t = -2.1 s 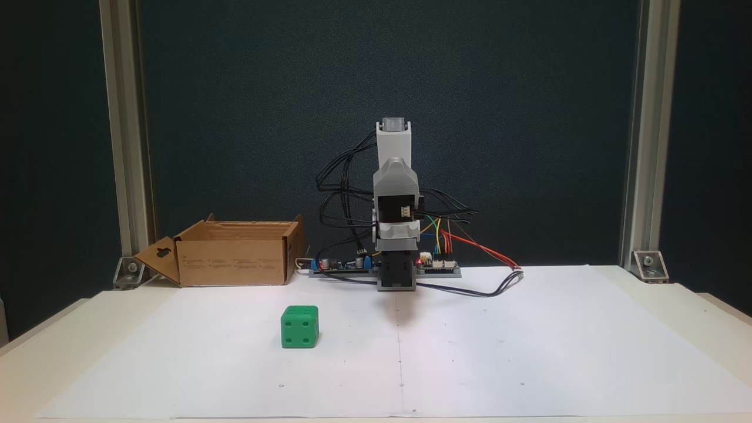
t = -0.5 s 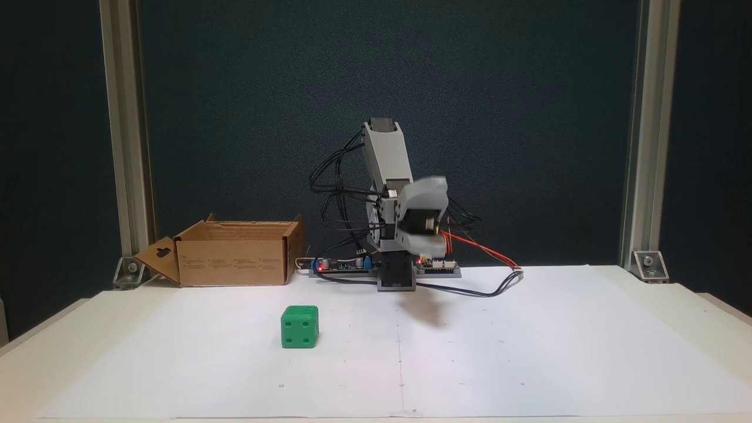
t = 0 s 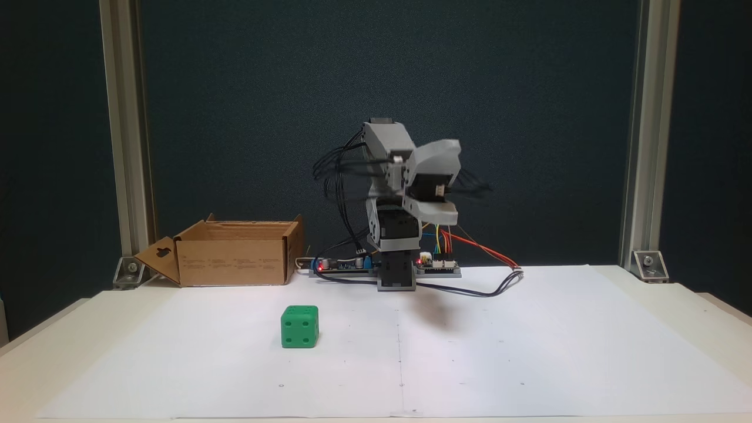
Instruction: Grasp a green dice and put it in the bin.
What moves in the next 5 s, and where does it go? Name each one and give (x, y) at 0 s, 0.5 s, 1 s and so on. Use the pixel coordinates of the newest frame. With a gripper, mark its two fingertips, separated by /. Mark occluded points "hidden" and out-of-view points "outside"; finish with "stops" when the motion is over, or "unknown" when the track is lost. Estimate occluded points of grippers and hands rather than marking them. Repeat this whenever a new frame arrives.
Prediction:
gripper: (461, 121)/(461, 176) (462, 205)/(449, 242) (427, 202)/(418, 222) (406, 221)/(403, 229) (328, 224)/(348, 230) (295, 261)/(314, 253) (292, 251)/(307, 246) (286, 270)/(300, 263) (285, 293)/(299, 282) (282, 306)/(296, 293) (275, 327)/(291, 309)

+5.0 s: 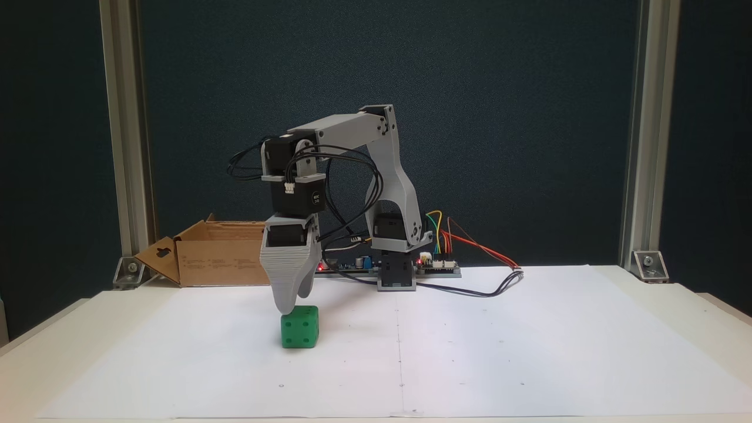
green dice: (300, 327) (300, 327) (300, 327) (300, 327) (301, 327) (302, 280) (300, 232) (259, 219) (244, 219) (237, 224) hidden
gripper: (275, 325)/(292, 308) (278, 334)/(294, 314) (277, 346)/(293, 326) (277, 357)/(293, 337) (283, 361)/(295, 344) (288, 357)/(296, 347) (282, 254)/(291, 252) (222, 231)/(241, 232) (209, 202)/(228, 206) (214, 226)/(232, 230) (143, 168)/(180, 191)

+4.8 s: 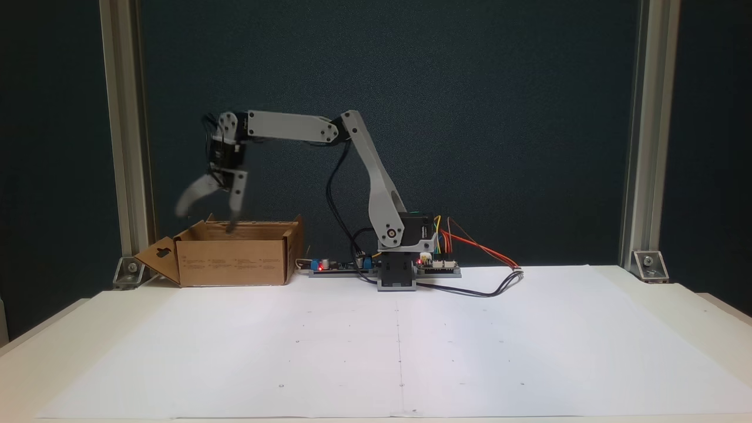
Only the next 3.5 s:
gripper: (174, 207)/(208, 219) (162, 150)/(205, 187) (377, 194)/(382, 234) (384, 179)/(387, 229) (407, 156)/(408, 212) (405, 162)/(407, 215) (404, 171)/(406, 222) (405, 170)/(406, 222)

